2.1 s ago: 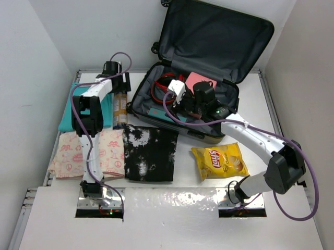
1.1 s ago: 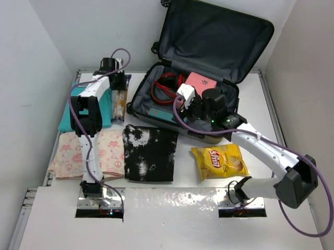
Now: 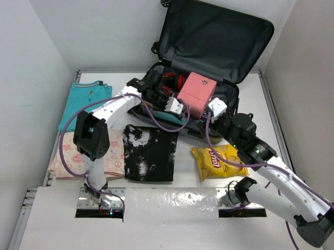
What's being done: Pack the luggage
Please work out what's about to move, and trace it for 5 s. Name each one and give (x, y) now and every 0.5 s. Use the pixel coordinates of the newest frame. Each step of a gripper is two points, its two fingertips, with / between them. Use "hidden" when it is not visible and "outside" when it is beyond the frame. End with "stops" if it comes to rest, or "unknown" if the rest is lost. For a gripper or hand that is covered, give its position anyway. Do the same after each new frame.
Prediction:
yellow Lay's chip bag: (220, 161) (220, 161) (220, 161) (220, 161) (213, 154) (186, 149) (153, 71) (158, 95) stops
robot's left gripper: (171, 107)/(170, 111) (176, 110)/(174, 114) (180, 89)/(176, 108) (155, 70)/(167, 88) (145, 73)/(160, 89) (142, 72)/(158, 88) (92, 65)/(115, 68) (87, 82)/(110, 83) (98, 84)/(118, 88) (100, 109)/(115, 114) (102, 113)/(118, 116)
robot's right gripper: (195, 121)/(212, 107) (198, 124)/(214, 111) (206, 138)/(223, 128) (204, 163)/(220, 155) (205, 155)/(205, 155) (182, 156)/(183, 155) (154, 73)/(154, 72) (159, 109)/(159, 94) (161, 84)/(172, 63) (163, 152)/(178, 144) (159, 155)/(169, 154)

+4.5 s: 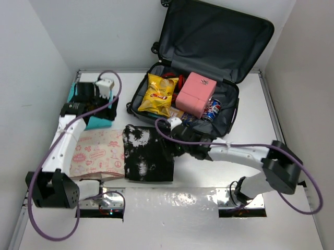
black and white tie-dye garment: (150, 154) (156, 156) (164, 158) (174, 160) (170, 159) (160, 158) (157, 131) (169, 82) (173, 85) stops
robot's left gripper: (100, 109)/(115, 114) (102, 113)/(118, 116) (134, 142)/(149, 142) (147, 160)/(160, 161) (157, 159)/(160, 158) (146, 157)/(149, 157) (139, 125)/(142, 126) (157, 72)/(160, 73) (152, 77)/(166, 80) (141, 59)/(158, 62) (50, 97)/(70, 91)
robot's right gripper: (163, 152)/(178, 144) (159, 155)/(169, 154) (185, 163)/(188, 163) (184, 164)/(197, 165) (185, 161)/(189, 162) (173, 163)/(174, 162) (167, 130)/(169, 129) (185, 81)/(187, 81) (183, 87)/(193, 89) (193, 74)/(199, 74) (121, 138)/(131, 132)

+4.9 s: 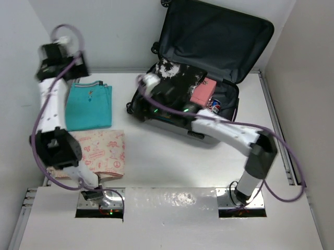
cream garment with pink print: (89, 154) (99, 156) (110, 158) (119, 159) (118, 159) (116, 159) (117, 154) (119, 122) (160, 89) (187, 82) (190, 86)
robot's left gripper: (71, 73)/(90, 71) (53, 117)/(73, 111) (54, 118)/(74, 113) (77, 145)/(95, 144) (86, 150)/(102, 151) (96, 144)/(99, 145) (97, 139)/(97, 139) (91, 114)/(91, 114) (143, 61)/(144, 61) (166, 67)/(170, 69) (152, 51)/(166, 55)
robot's right gripper: (135, 112)/(145, 106) (116, 151)/(126, 148) (122, 152)/(123, 152) (148, 161)/(153, 160) (145, 158)/(160, 154) (143, 155)/(144, 155) (144, 150)/(144, 150) (143, 127)/(143, 127) (194, 76)/(195, 77) (217, 84)/(223, 87) (226, 61)/(239, 63)

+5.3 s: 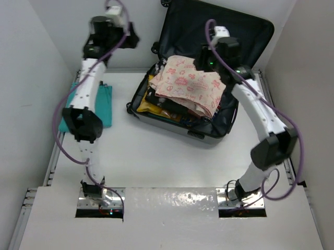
folded turquoise shorts: (88, 106) (88, 106) (91, 114) (95, 126) (101, 142) (102, 144) (100, 129) (97, 100) (123, 82) (176, 75) (193, 77)
robot's left gripper: (122, 37)/(137, 38) (52, 101)/(69, 95) (71, 113)/(83, 109) (83, 132)/(86, 132) (82, 152)/(94, 152) (78, 151)/(93, 151) (90, 148)/(91, 148) (84, 115)/(85, 115) (117, 63)/(119, 63) (175, 64)/(177, 65) (157, 59)/(172, 64)
robot's right gripper: (194, 62)/(202, 62) (130, 104)/(139, 99) (127, 116)/(136, 111) (121, 130)/(130, 126) (121, 145)/(133, 141) (118, 144)/(124, 143) (119, 144)/(120, 144) (116, 113)/(117, 113) (148, 70)/(148, 70) (205, 81)/(205, 81) (212, 78)/(225, 82)

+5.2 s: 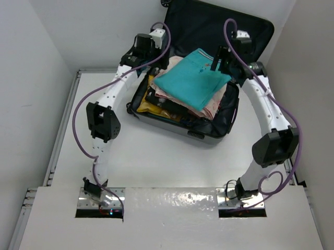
grey hard-shell suitcase: (198, 72) (198, 72) (198, 72) (198, 71) (195, 73) (186, 87) (187, 96) (187, 96) (186, 96) (174, 101) (168, 102)
robot's left gripper: (154, 57)/(168, 62) (114, 42)/(131, 46) (117, 54)/(133, 59) (116, 66)/(131, 71) (107, 67)/(123, 72) (77, 67)/(95, 68) (79, 64)/(95, 64) (107, 75)/(120, 78) (123, 91)/(133, 99) (127, 120)/(128, 135) (112, 46)/(127, 60)
robot's right gripper: (214, 65)/(230, 69) (251, 29)/(271, 32) (259, 49)/(278, 56) (253, 48)/(261, 50) (257, 45)/(257, 45) (222, 89)/(241, 84) (226, 132)/(245, 132) (241, 103)/(261, 112) (237, 109)/(254, 115) (210, 76)/(226, 78) (247, 92)/(265, 99)

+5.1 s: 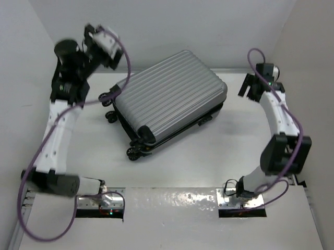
grey hard-shell suitcase: (168, 102) (164, 105) (167, 110) (175, 110) (174, 111) (171, 103) (168, 99) (167, 98) (167, 98) (167, 98) (156, 97)
robot's left gripper: (108, 38)/(124, 51) (110, 81)/(120, 86) (131, 112)/(132, 125) (141, 69)/(150, 83) (121, 51)/(130, 55) (117, 88)/(124, 94) (101, 70)/(114, 76) (214, 69)/(216, 91) (224, 95)/(228, 114) (230, 105)/(231, 108) (217, 100)/(218, 106)
robot's right gripper: (245, 95)/(264, 102) (211, 134)/(228, 137) (192, 85)/(207, 84) (232, 72)/(252, 75) (245, 139)/(250, 141) (224, 116)/(226, 116) (215, 90)/(223, 92) (242, 107)/(259, 115) (239, 122)/(258, 129) (233, 128)/(251, 133) (209, 140)/(214, 139)

